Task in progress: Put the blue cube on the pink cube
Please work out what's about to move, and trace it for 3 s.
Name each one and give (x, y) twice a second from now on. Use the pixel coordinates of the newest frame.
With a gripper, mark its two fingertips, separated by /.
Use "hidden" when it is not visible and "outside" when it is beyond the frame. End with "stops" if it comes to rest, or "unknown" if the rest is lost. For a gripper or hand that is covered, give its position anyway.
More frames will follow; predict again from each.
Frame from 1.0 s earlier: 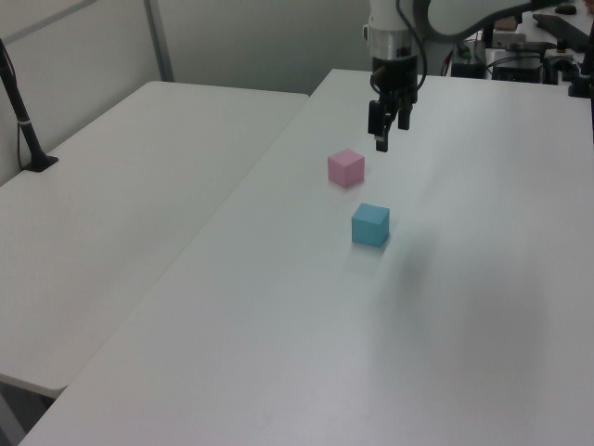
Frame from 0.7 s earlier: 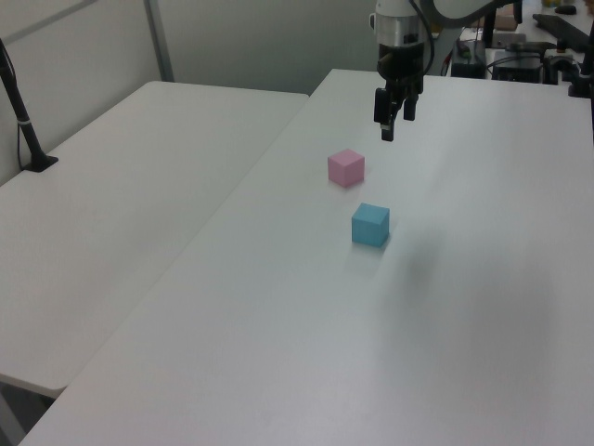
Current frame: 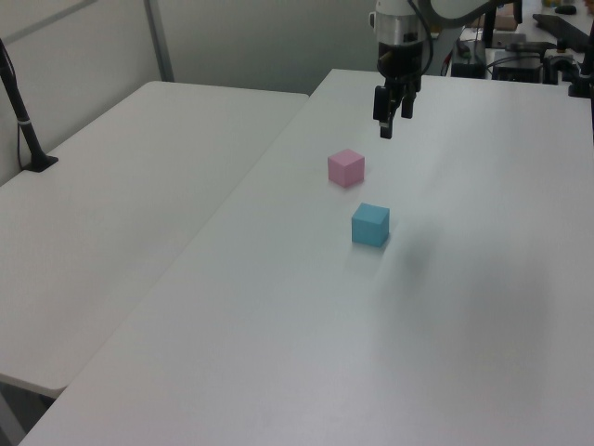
blue cube: (370, 225) (370, 225) (370, 225) (366, 207) (355, 167) (349, 146) (349, 142)
gripper: (405, 119)/(386, 137) (384, 171)/(367, 191) (377, 199)/(361, 221) (381, 215)/(373, 230) (368, 160)/(356, 172) (362, 139)/(350, 150) (362, 131)/(349, 144)

